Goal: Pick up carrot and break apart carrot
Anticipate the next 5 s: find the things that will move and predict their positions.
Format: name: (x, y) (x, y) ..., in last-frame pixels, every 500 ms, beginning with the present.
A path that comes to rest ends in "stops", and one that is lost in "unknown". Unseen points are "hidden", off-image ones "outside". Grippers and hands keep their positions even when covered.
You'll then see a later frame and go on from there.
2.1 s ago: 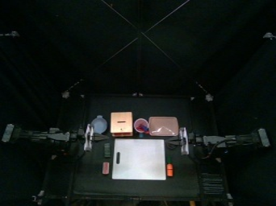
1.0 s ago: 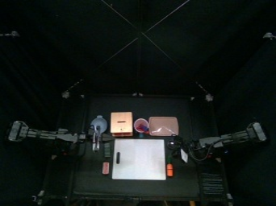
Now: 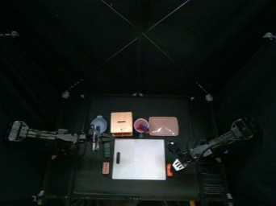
toy carrot top half with green leaves: (169, 164) (169, 164) (169, 164) (169, 163) (167, 162) (163, 160) (156, 157) (145, 150) (142, 151) (139, 153) (139, 153)
orange toy carrot bottom half: (170, 173) (170, 172) (170, 171) (169, 171) (168, 170) (165, 168) (160, 164) (150, 158) (146, 159) (144, 160) (144, 160)
robot's left gripper: (111, 140) (110, 138) (110, 138) (110, 138) (110, 137) (110, 137) (110, 138) (116, 144) (126, 148) (134, 148) (135, 149)
robot's right gripper: (173, 169) (170, 168) (170, 165) (168, 166) (168, 171) (168, 172) (161, 165) (150, 158) (146, 160) stops

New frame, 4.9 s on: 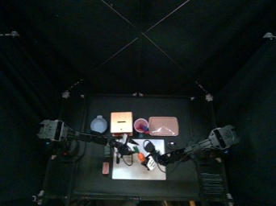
toy carrot top half with green leaves: (139, 153) (139, 153) (139, 152) (139, 153) (139, 153) (138, 151) (136, 151) (134, 150) (133, 150) (132, 150) (131, 152)
orange toy carrot bottom half: (144, 160) (144, 160) (145, 158) (145, 159) (146, 160) (148, 166) (149, 164) (149, 160) (149, 157) stops
robot's left gripper: (135, 148) (135, 149) (134, 149) (134, 149) (134, 149) (134, 148) (131, 148) (131, 148) (129, 148) (129, 147) (128, 146)
robot's right gripper: (145, 161) (145, 161) (147, 162) (148, 164) (148, 164) (150, 167) (150, 166) (150, 161) (150, 159) (150, 157) (151, 156)

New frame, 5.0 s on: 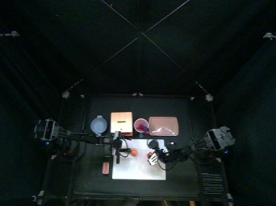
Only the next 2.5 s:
toy carrot top half with green leaves: (131, 152) (128, 159) (120, 166) (115, 168) (111, 168) (109, 169)
orange toy carrot bottom half: (150, 155) (149, 156) (147, 158) (142, 165) (137, 173) (133, 178)
robot's left gripper: (128, 146) (126, 143) (126, 143) (123, 142) (122, 145) (120, 143)
robot's right gripper: (151, 156) (150, 155) (149, 155) (146, 151) (139, 142) (134, 128)

